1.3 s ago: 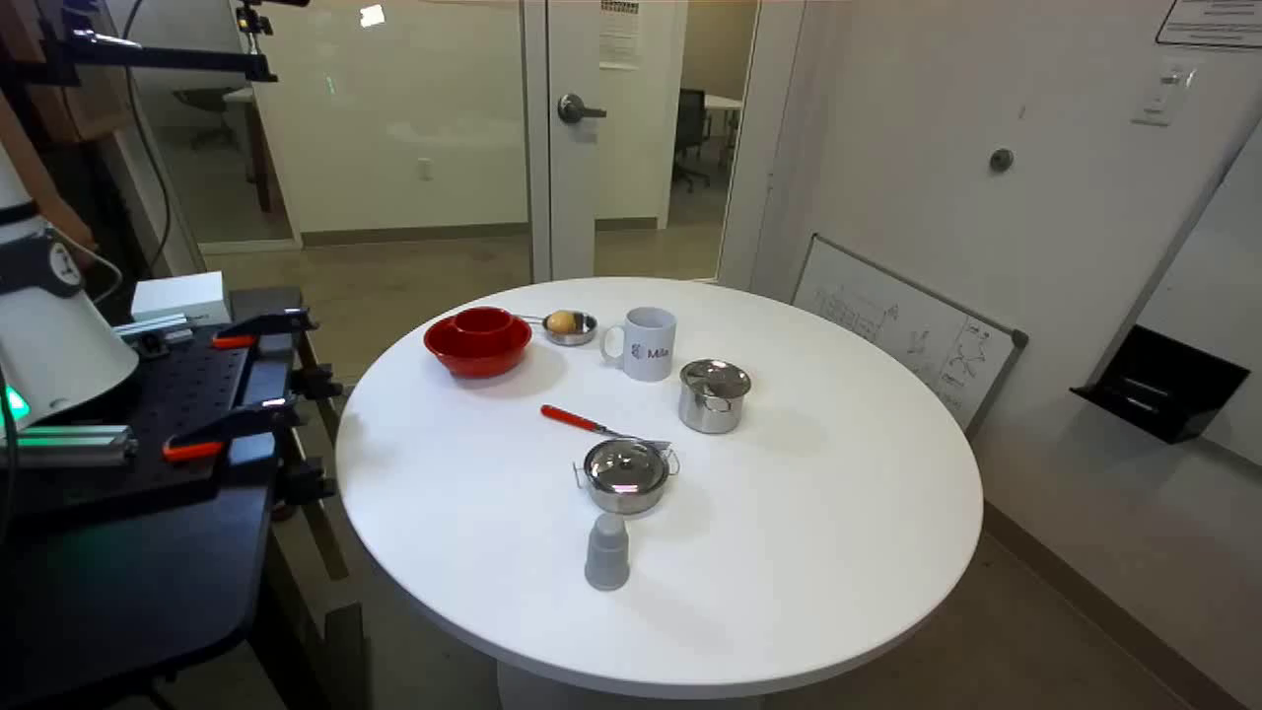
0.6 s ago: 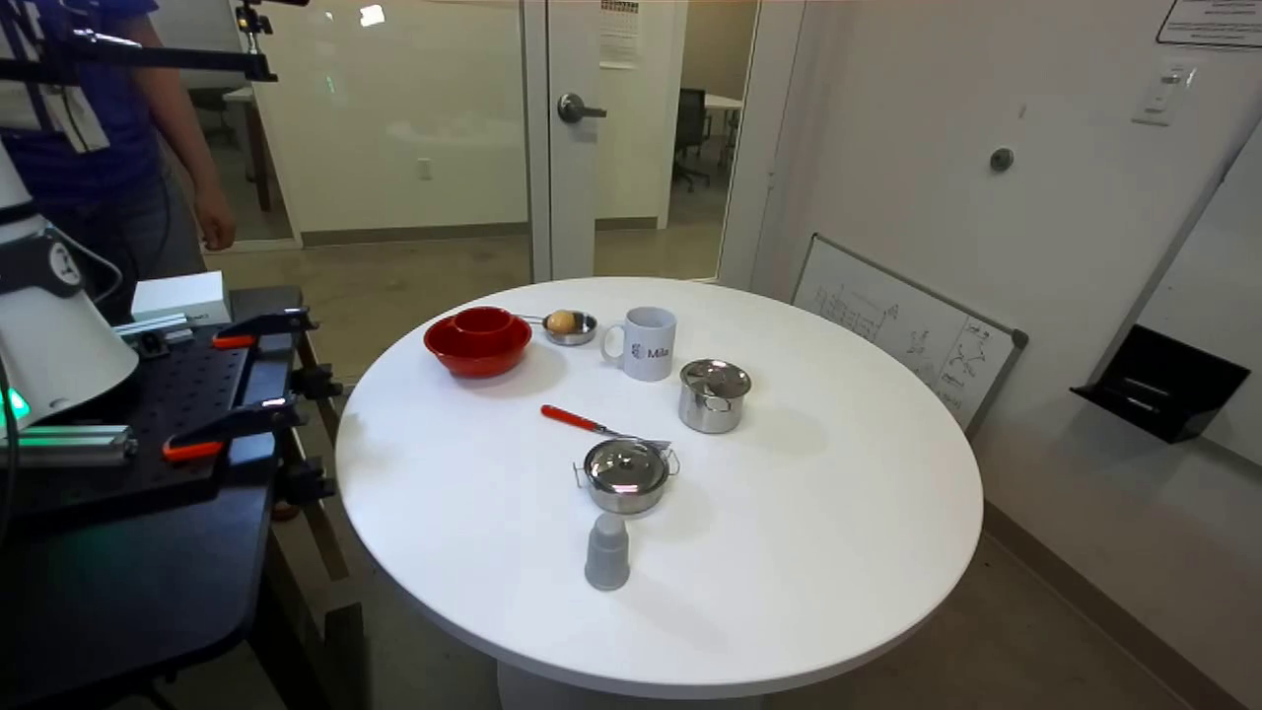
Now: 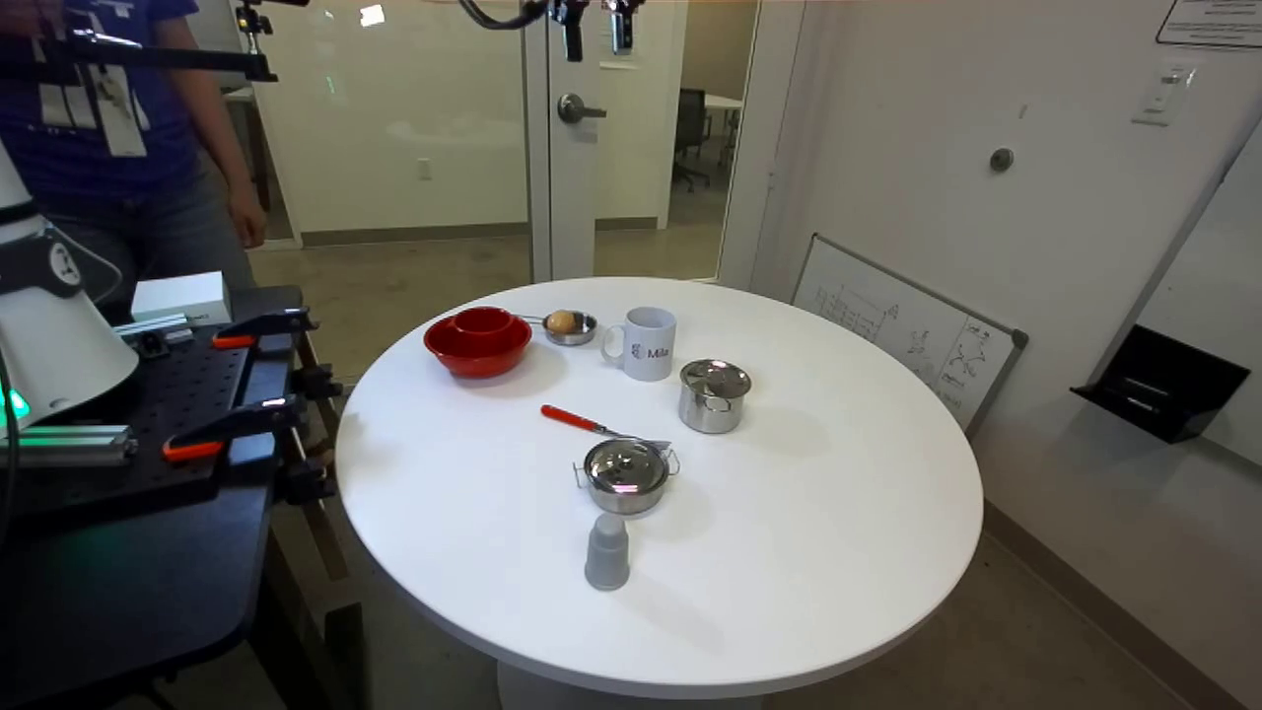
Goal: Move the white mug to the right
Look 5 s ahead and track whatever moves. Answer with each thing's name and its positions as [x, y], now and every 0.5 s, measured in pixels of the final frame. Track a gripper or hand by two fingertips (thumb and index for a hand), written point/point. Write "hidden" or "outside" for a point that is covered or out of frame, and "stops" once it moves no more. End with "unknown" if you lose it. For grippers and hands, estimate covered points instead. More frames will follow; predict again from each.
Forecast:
white mug: [645, 343] [645, 343] [645, 343] [645, 343] [645, 343] [645, 343] [645, 343] [645, 344] [645, 346] [652, 342] [649, 317]
hand on the left: [59, 16]/[63, 35] [40, 39]/[45, 59] [54, 32]/[61, 51] [92, 23]/[104, 37] [123, 48]/[135, 64] [160, 69]/[168, 87] [190, 78]/[194, 95] [184, 85]/[189, 100] [164, 79]/[169, 92] [90, 47]/[99, 61] [32, 16]/[43, 34]
hand on the right: [243, 243]/[254, 247] [313, 231]/[323, 237] [308, 232]/[319, 237] [302, 231]/[312, 237] [305, 228]/[316, 234] stops
gripper: [623, 55]/[579, 63] [655, 104]/[610, 106] [664, 134]/[617, 133] [662, 226]/[614, 217] [638, 274]/[592, 258] [635, 299]/[589, 280] [644, 319]/[600, 301] [647, 331]/[605, 313] [640, 336]/[621, 328] [638, 330]/[634, 328] [661, 292]/[657, 290]

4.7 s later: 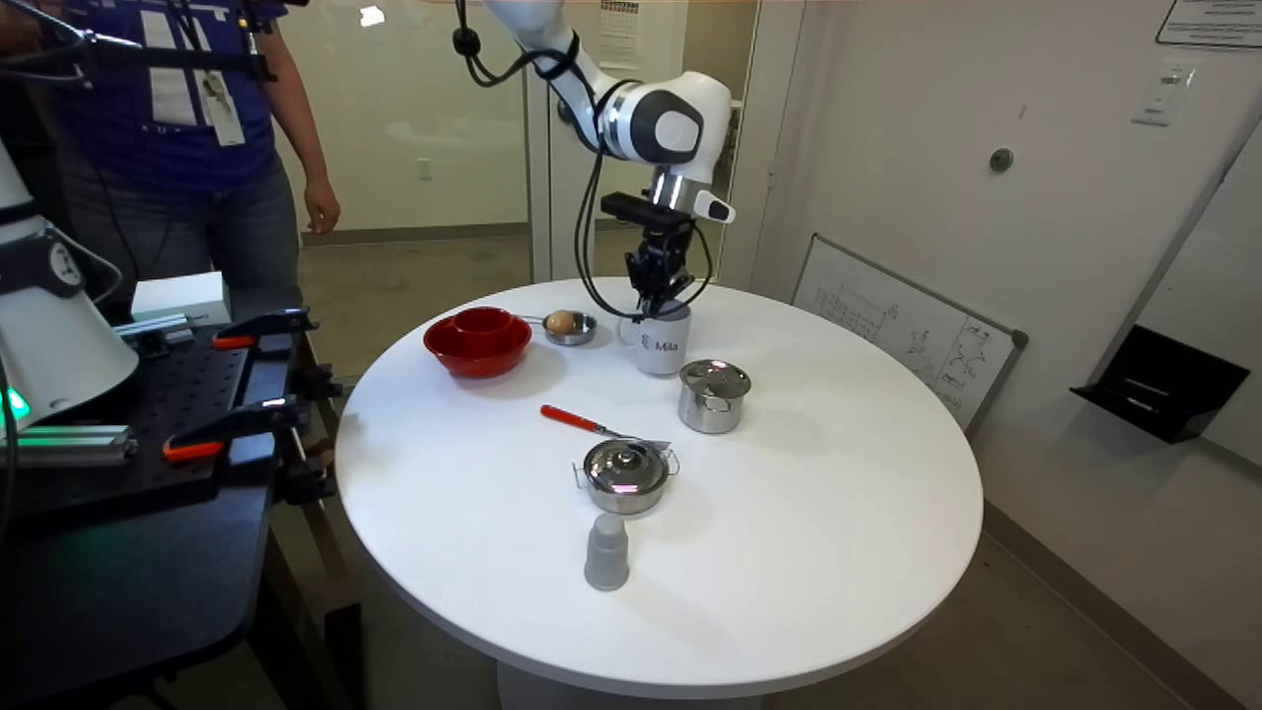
white mug: [659, 337] [644, 308] [614, 319] [592, 340] [587, 349] [583, 358] [592, 357] stops
hand on the left: [32, 20]/[43, 35] [32, 14]/[43, 33] [25, 25]/[35, 45] [26, 44]/[36, 63] [40, 63]/[52, 80] [54, 82]/[69, 97] [63, 90]/[79, 111] [50, 93]/[69, 117] [32, 99]/[49, 122] [28, 100]/[45, 120] [28, 63]/[43, 87]
gripper: [649, 322]/[645, 320] [648, 284]/[645, 282] [612, 303]/[611, 300] [582, 326]/[583, 324] [576, 346]/[578, 343] [587, 345]/[589, 343] [599, 335]/[601, 332] [602, 345]/[604, 343] [602, 345]/[603, 343] [594, 349]/[599, 340] [587, 351]/[602, 328]

